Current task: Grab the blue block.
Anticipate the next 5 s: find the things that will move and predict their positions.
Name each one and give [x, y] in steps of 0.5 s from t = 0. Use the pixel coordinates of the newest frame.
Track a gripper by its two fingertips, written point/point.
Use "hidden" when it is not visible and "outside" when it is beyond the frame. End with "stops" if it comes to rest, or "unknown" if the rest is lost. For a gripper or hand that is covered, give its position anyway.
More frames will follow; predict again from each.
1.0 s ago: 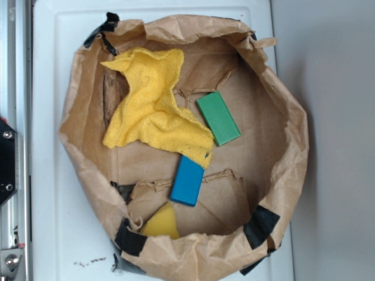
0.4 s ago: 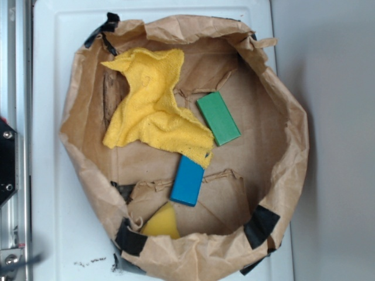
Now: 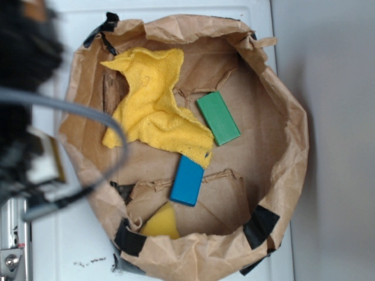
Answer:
black robot gripper: [38, 59]/[54, 158] [21, 61]/[47, 157] [3, 64]/[40, 155] [135, 116]/[151, 189] [202, 120]/[218, 190] [220, 120]/[236, 188] [239, 123]/[252, 183] [236, 112]/[253, 170] [220, 88]/[246, 155] [169, 105]/[213, 160] [149, 149]/[211, 184]

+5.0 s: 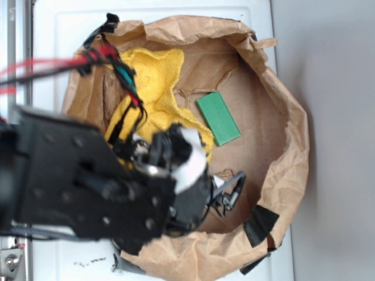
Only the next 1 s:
blue block: hidden [187, 180] [186, 169]
black robot gripper: [149, 149]/[211, 184] [154, 161]/[211, 193] [168, 166]/[197, 183]

